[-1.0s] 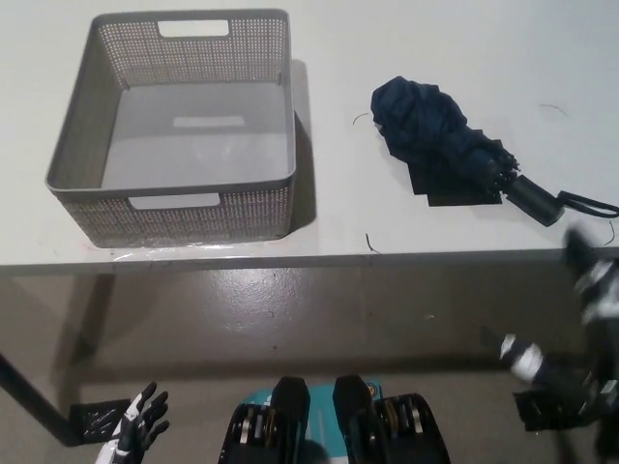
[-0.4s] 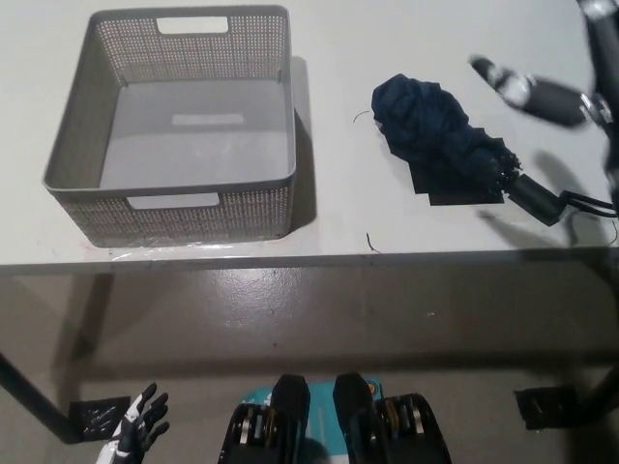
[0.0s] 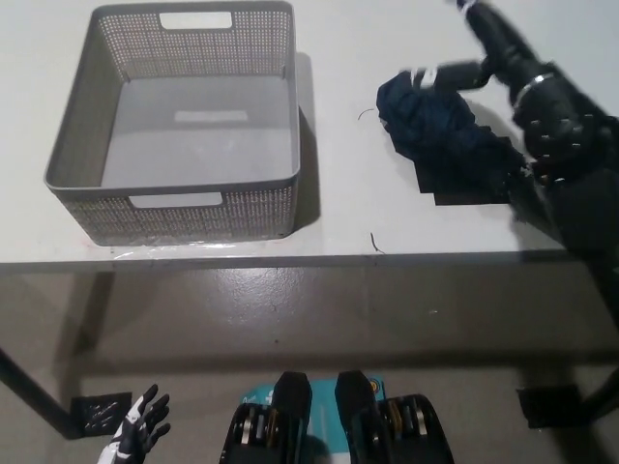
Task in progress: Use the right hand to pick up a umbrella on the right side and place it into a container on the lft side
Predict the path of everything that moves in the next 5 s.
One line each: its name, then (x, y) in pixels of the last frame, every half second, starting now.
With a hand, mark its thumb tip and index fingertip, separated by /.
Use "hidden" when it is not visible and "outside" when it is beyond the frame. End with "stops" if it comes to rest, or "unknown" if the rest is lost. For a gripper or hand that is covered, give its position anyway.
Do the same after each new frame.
navy folded umbrella: (457, 145) (457, 145) (457, 145) (454, 143) (429, 112) (288, 2) hidden (114, 22) (164, 109) (195, 124) (195, 124)
left robot hand: (157, 385)/(169, 395) (158, 378)/(171, 389) (160, 374)/(172, 384) (160, 373)/(172, 383) (156, 375)/(168, 385) (156, 378)/(169, 388) (156, 391)/(169, 400) (160, 375)/(173, 385) (167, 356)/(180, 365) (174, 356)/(186, 366) (172, 358)/(184, 367)
right robot hand: (399, 78)/(447, 0) (426, 154)/(452, 78) (459, 188)/(486, 125) (475, 179)/(494, 131) (435, 150)/(465, 101) (290, 43)/(323, 0) (83, 0)/(126, 0) (134, 62)/(166, 6) (181, 111)/(194, 33) (150, 55)/(193, 0) (215, 9)/(280, 0)

